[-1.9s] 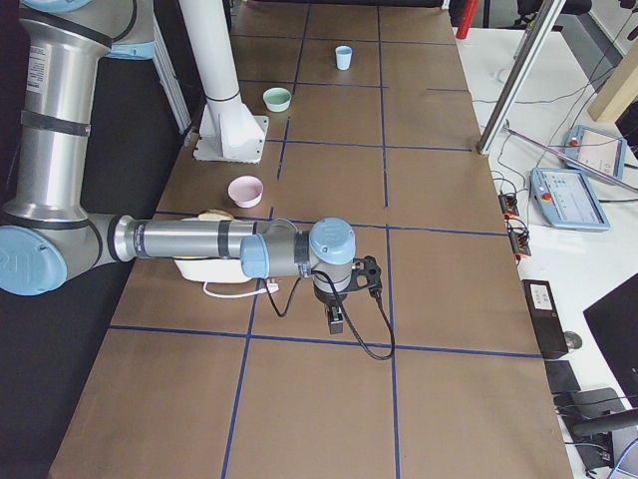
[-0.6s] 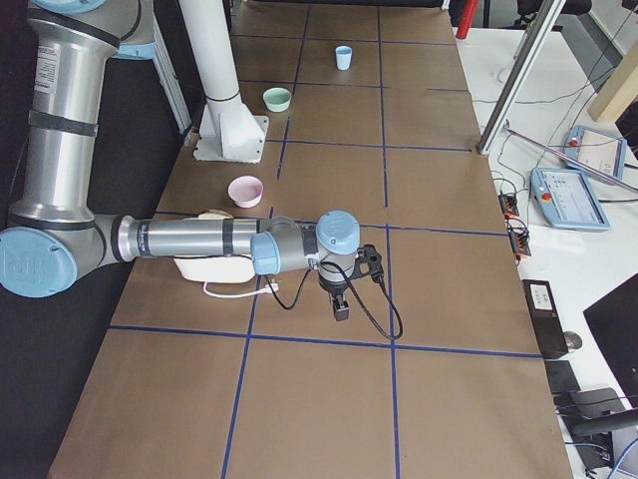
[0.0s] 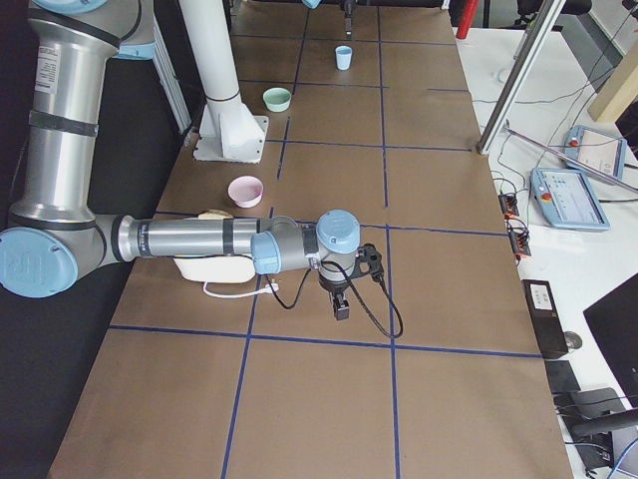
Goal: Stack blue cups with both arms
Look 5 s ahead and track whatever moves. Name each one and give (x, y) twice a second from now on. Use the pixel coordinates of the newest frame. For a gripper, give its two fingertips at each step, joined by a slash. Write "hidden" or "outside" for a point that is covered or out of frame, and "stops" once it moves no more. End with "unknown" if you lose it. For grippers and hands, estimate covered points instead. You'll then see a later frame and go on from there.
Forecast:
light blue cup: (343, 58) (343, 58) (344, 60) (346, 62) (356, 81) (354, 112) (350, 133) stops
left gripper: (342, 319)/(340, 314) (342, 319)/(340, 314) (342, 319)/(340, 314) (342, 318)/(340, 313) (342, 317)/(340, 313) (342, 317)/(340, 312) (342, 317)/(340, 312) (342, 317)/(340, 312) (343, 316)/(341, 311) (343, 312)/(340, 305) (341, 302)/(339, 290)
right gripper: (349, 39)/(349, 34) (344, 50)/(344, 45) (344, 53)/(344, 48) (346, 56)/(346, 51) (356, 74)/(356, 69) (354, 106)/(354, 101) (350, 127)/(350, 122) (352, 114)/(352, 109) (357, 62)/(357, 58) (360, 30)/(360, 26) outside

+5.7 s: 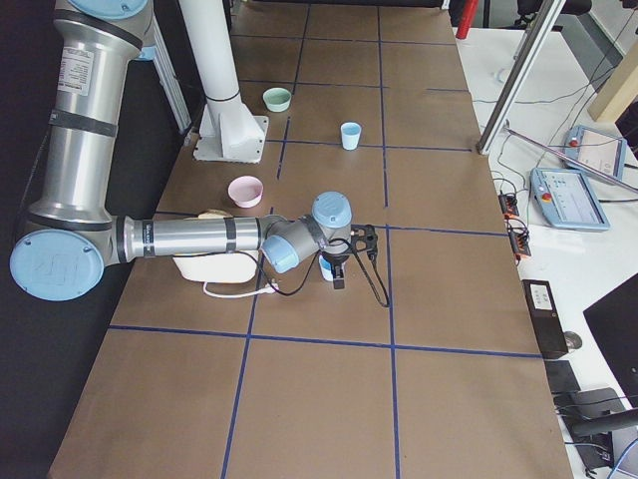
light blue cup: (331, 265) (332, 265) (333, 265) (341, 245) (354, 204) (353, 149) (352, 117) (351, 117) (350, 126) (350, 134) (350, 134)
left gripper: (339, 288)/(337, 269) (339, 287)/(336, 271) (341, 281)/(338, 269) (345, 259)/(344, 248) (352, 217)/(352, 207) (349, 159)/(349, 150) (347, 125)/(347, 117) (346, 123)/(348, 116) (345, 125)/(348, 117) (353, 142)/(356, 134) (374, 183)/(374, 177)

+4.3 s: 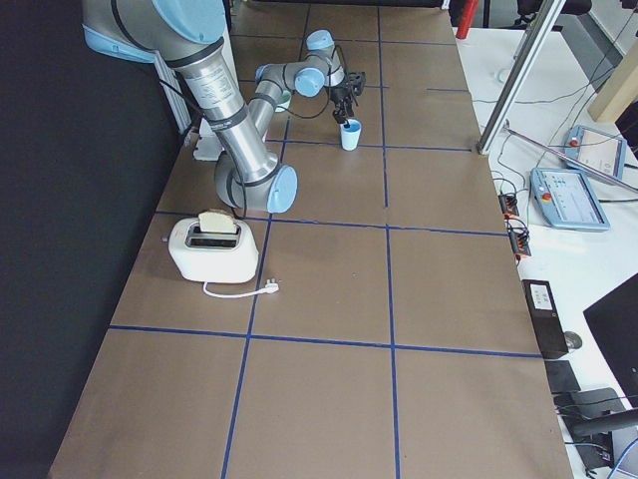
left gripper: (345, 127)/(349, 118) (366, 168)/(367, 161) (388, 208)/(386, 205) (365, 273)/(362, 269) (332, 338)/(330, 333) stops

